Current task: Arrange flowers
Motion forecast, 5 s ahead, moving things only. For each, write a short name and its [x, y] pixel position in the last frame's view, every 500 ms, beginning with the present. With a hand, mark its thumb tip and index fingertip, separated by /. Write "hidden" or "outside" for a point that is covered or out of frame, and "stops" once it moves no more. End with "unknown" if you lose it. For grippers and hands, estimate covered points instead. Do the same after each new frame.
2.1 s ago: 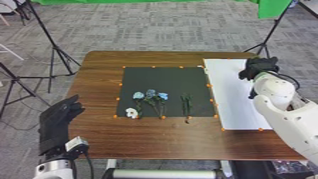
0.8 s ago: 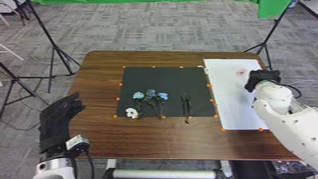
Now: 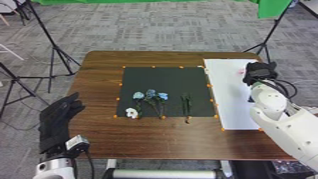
large white flower head: hidden hidden [198, 80] [190, 92] stops
right hand: [250, 85]/[244, 81] [231, 76]/[225, 72] [200, 82]/[194, 80] [191, 93]/[184, 91] [197, 87]/[188, 83] [222, 78]/[213, 76] [242, 72]/[234, 71] [243, 74]/[236, 74] [243, 78]/[235, 80] [243, 78]/[237, 79] [242, 77]/[238, 76]

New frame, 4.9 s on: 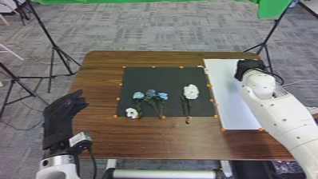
pink flower head: hidden hidden [245, 74] hidden hidden hidden [235, 77] hidden hidden hidden hidden
right hand: [242, 78]/[238, 78] [245, 74]/[240, 72] [247, 75]/[242, 74] [246, 78]/[240, 79] [245, 78]/[241, 78] [239, 76]/[234, 74] [225, 81]/[220, 79] [213, 91]/[209, 89] [201, 101]/[197, 99] [198, 104]/[194, 102] [199, 104]/[194, 101]

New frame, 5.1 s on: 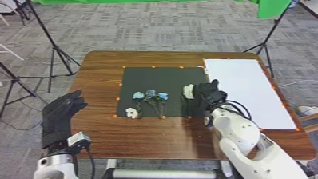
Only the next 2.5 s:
left hand: [87, 104]/[81, 91] [84, 107]/[78, 93] [83, 109]/[77, 97] [82, 110]/[75, 97] [77, 108]/[68, 96] [72, 106]/[62, 94]
right hand: [199, 103]/[195, 100] [203, 102]/[195, 96] [206, 104]/[200, 99] [212, 103]/[202, 97] [223, 99]/[216, 86] [225, 101]/[224, 83]

